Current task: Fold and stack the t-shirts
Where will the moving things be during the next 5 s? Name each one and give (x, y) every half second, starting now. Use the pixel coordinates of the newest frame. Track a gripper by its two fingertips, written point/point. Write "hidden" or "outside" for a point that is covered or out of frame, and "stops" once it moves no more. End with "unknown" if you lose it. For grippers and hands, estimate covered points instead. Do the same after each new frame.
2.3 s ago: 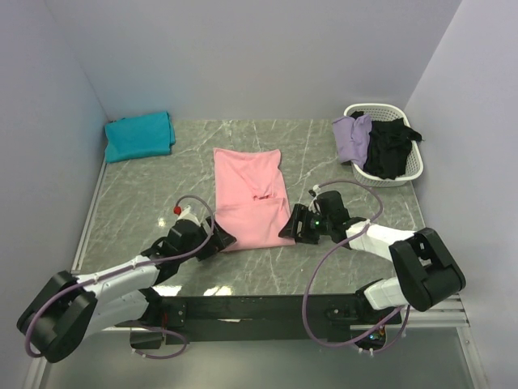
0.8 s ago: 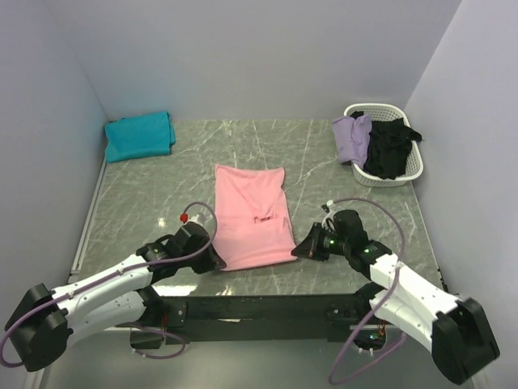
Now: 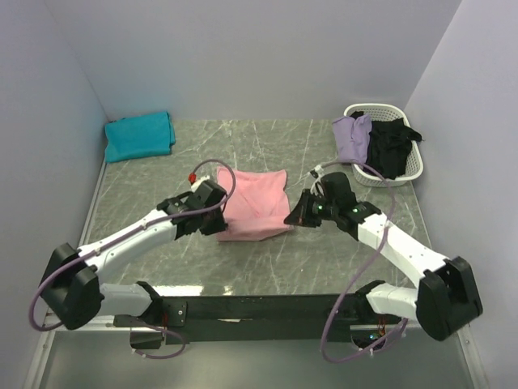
pink t-shirt: (253, 205) (253, 199) (250, 188) (247, 177) (248, 175) stops
robot's left gripper: (223, 227)/(225, 227) (224, 201)/(226, 200) (225, 171)/(226, 171) (224, 165)/(229, 164) (217, 146)/(238, 139) (225, 161)/(244, 154) (231, 163)/(249, 156) (233, 156)/(250, 149) (227, 151)/(243, 144) (214, 149)/(233, 142) (205, 162)/(225, 155)
robot's right gripper: (285, 221)/(285, 221) (280, 197)/(280, 197) (280, 175)/(280, 175) (277, 170)/(277, 170) (281, 150)/(292, 153) (269, 149)/(277, 152) (266, 162)/(274, 166) (262, 155)/(271, 158) (264, 151)/(273, 154) (278, 143)/(289, 146) (285, 160)/(296, 163)

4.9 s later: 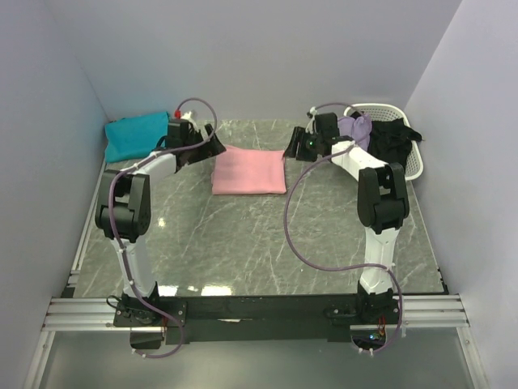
pink t-shirt: (248, 172) (248, 172) (252, 174) (258, 190) (257, 219) stops
robot's left gripper: (205, 157)/(225, 150) (211, 175)/(230, 168) (224, 176)/(241, 170) (236, 197)/(239, 196) (224, 222)/(240, 218) (208, 216)/(231, 210) (225, 208)/(246, 204) (225, 214)/(246, 209) (216, 196)/(239, 193) (194, 215)/(220, 209) (203, 223)/(227, 217)
robot's right gripper: (284, 155)/(296, 158) (282, 165)/(294, 168) (276, 173)/(287, 177) (280, 194)/(282, 195) (280, 225)/(294, 227) (289, 198)/(305, 199) (276, 219)/(289, 221) (278, 227)/(291, 230) (285, 216)/(300, 218) (297, 205)/(315, 206) (297, 208)/(315, 209)

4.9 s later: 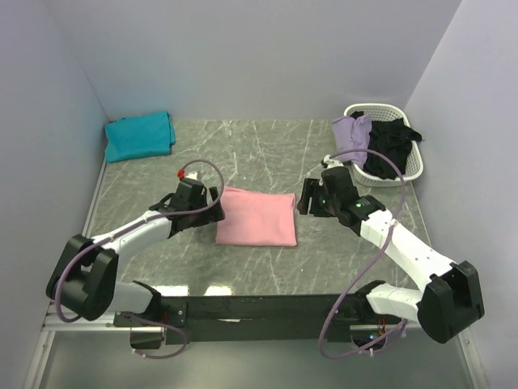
pink t-shirt: (257, 219) (257, 219) (265, 218) (273, 207) (249, 165) (208, 139) (166, 127) (152, 122) (141, 126) (139, 132) (138, 133)
robot's left gripper: (199, 221)/(224, 214) (215, 221)/(237, 216) (235, 215)/(247, 212) (255, 196)/(255, 196) (231, 146)/(231, 146) (194, 121)/(195, 121) (149, 113)/(149, 113) (129, 104)/(129, 104) (110, 117)/(111, 117) (93, 132)/(117, 127) (91, 97)/(118, 89)
robot's right gripper: (298, 206)/(316, 207) (295, 211)/(312, 213) (294, 214)/(311, 216) (291, 216)/(308, 217) (286, 215)/(302, 215) (278, 215)/(294, 215) (270, 209)/(286, 211) (265, 205)/(280, 207) stops

